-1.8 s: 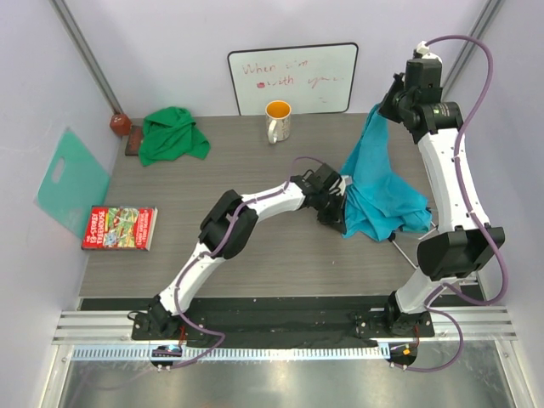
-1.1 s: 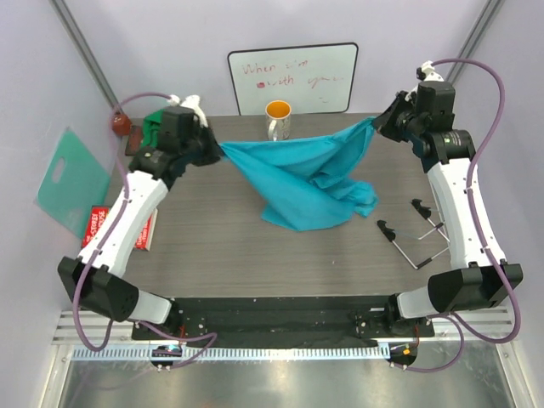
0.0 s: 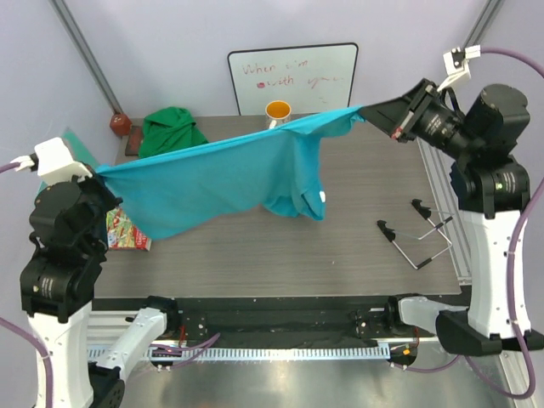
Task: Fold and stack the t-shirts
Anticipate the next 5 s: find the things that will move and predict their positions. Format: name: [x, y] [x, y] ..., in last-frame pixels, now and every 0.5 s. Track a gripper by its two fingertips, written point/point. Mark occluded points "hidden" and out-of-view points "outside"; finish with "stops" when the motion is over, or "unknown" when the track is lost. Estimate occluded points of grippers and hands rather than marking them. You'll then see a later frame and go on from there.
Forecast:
teal t-shirt: [230, 174] [240, 206] [253, 220] stops
robot's left gripper: [99, 173]/[99, 173] [89, 172]/[89, 172] [144, 167]/[144, 167] [174, 179]/[174, 179] [186, 166]/[186, 166] [191, 174]/[191, 174] [181, 175]/[189, 175] [175, 174]/[184, 173] [183, 170]/[192, 168] [175, 167]/[184, 164] [184, 165]/[193, 162]
robot's right gripper: [364, 108]/[364, 108] [399, 130]/[399, 130] [377, 117]/[377, 117] [351, 149]/[351, 149] [332, 145]/[332, 145] [325, 145]/[325, 145] [325, 146]/[325, 146] [325, 147]/[325, 147] [325, 150]/[325, 150] [326, 154]/[326, 154] [327, 155]/[327, 155]

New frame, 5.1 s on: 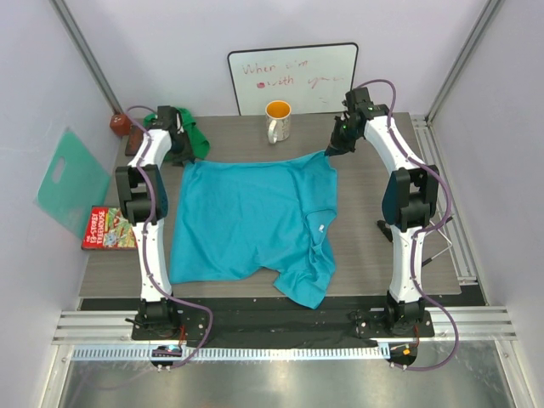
teal t-shirt: [254, 223] [254, 223] [252, 220] [250, 218] [249, 220] [249, 225] [253, 220] [265, 198] [267, 184] [252, 201] [268, 219]
robot's left gripper: [185, 165]/[194, 162] [190, 164]/[191, 164] [188, 163]/[188, 163] [184, 151]/[184, 151] [176, 160]/[176, 160] [174, 171]/[174, 171] [167, 154]/[167, 154] [165, 144]/[165, 144] [106, 154]/[106, 154] [101, 154]/[101, 154] [159, 154]/[159, 154]
robot's right gripper: [327, 155]/[327, 155] [327, 154]/[327, 154] [328, 155]/[328, 155] [325, 148]/[325, 148] [322, 156]/[322, 156] [317, 180]/[317, 180] [336, 157]/[336, 157] [349, 129]/[349, 129] [406, 113]/[406, 113] [404, 118]/[404, 118] [347, 128]/[347, 128]

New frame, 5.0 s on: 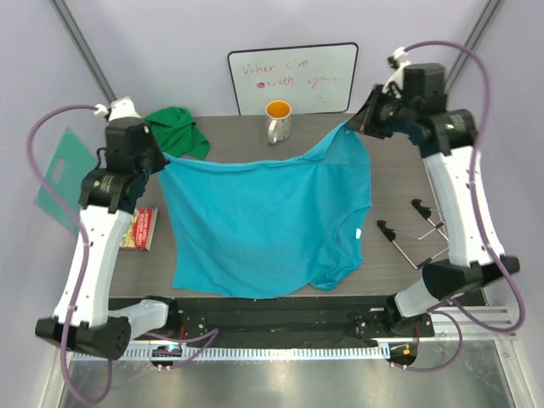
teal t-shirt: [268, 219] [264, 217] [264, 219] [264, 218] [262, 220] [261, 225] [261, 228] stops
robot's left gripper: [157, 152]/[157, 152] [181, 156]/[181, 156] [191, 165]/[191, 165] [182, 156]/[182, 156] [188, 165]/[188, 165] [183, 177]/[183, 177] [178, 187]/[178, 187] [177, 193]/[177, 193] [170, 200]/[179, 199] [173, 191]/[182, 189] [186, 191]/[188, 191]
robot's right gripper: [350, 125]/[350, 125] [332, 143]/[332, 143] [326, 149]/[326, 149] [329, 145]/[329, 145] [327, 165]/[327, 165] [326, 173]/[326, 173] [328, 191]/[328, 191] [331, 198]/[331, 198] [330, 205]/[337, 206] [331, 200]/[338, 201] [328, 178]/[331, 178]

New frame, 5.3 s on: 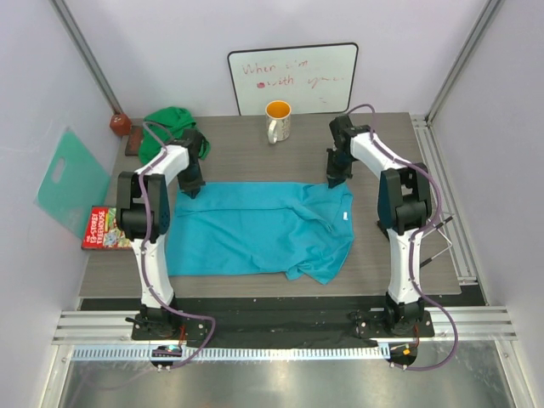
teal t-shirt: [261, 229] [262, 230] [263, 233] [268, 227] [270, 212] [273, 204] stops
robot's left gripper: [193, 197]/[193, 197] [193, 197]/[193, 197] [190, 201]/[190, 201] [187, 195]/[187, 195] [192, 180]/[192, 180] [189, 181]/[197, 179] [177, 189]/[186, 186] [180, 194]/[189, 191] [179, 201]/[188, 199] stops
robot's right gripper: [330, 187]/[331, 187] [336, 199]/[336, 199] [344, 198]/[344, 198] [345, 189]/[345, 189] [345, 174]/[345, 174] [348, 159]/[353, 161] [341, 197]/[348, 199] [318, 245]/[328, 246] [307, 248]/[321, 250] [308, 249]/[321, 251] [319, 246]/[319, 246]

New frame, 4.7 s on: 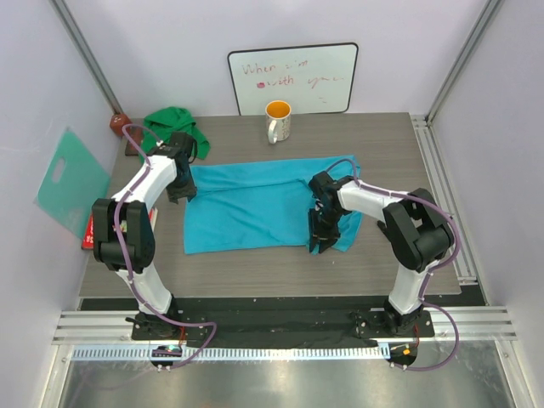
robot's left gripper: [179, 202]/[188, 200] [179, 204]/[188, 202] [185, 203]/[193, 201] [185, 203]/[194, 201] [187, 207]/[195, 205] [190, 207]/[198, 205] [189, 207]/[198, 206] [188, 207]/[197, 206] [188, 207]/[196, 206] [186, 211]/[195, 209] [196, 244]/[205, 242]
robot's right gripper: [311, 250]/[319, 251] [321, 240]/[322, 240] [324, 226]/[326, 226] [305, 219]/[312, 218] [332, 231]/[345, 231] [339, 266]/[352, 267] [334, 268]/[347, 270] [337, 272]/[343, 273] [342, 267]/[342, 267] [341, 237]/[341, 237] [342, 216]/[342, 216]

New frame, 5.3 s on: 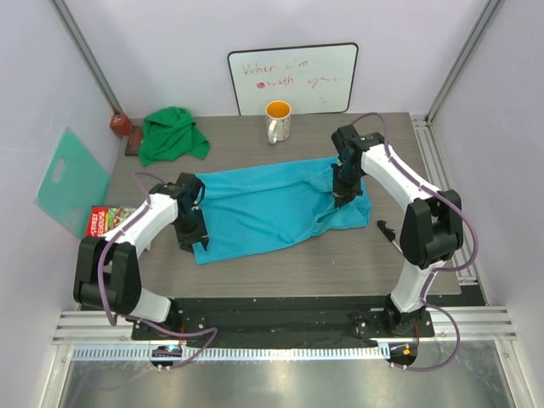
teal t-shirt: [277, 205] [277, 205] [277, 205] [277, 204] [282, 198] [281, 196] [280, 194] [279, 192] [277, 191] stops
robot's left gripper: [195, 251]/[205, 248] [195, 259]/[205, 256] [197, 262]/[206, 259] [200, 260]/[202, 260] [199, 236]/[201, 235] [194, 221]/[196, 221] [195, 213]/[196, 213] [194, 199]/[194, 199] [192, 201]/[192, 201] [192, 194]/[192, 194] [183, 196]/[192, 194]
robot's right gripper: [338, 206]/[338, 206] [337, 209]/[337, 209] [340, 208]/[340, 208] [340, 208]/[340, 208] [350, 201]/[350, 201] [345, 182]/[345, 182] [342, 168]/[342, 168] [340, 170]/[340, 170] [340, 171]/[340, 171] [341, 173]/[341, 173] [341, 174]/[344, 175]

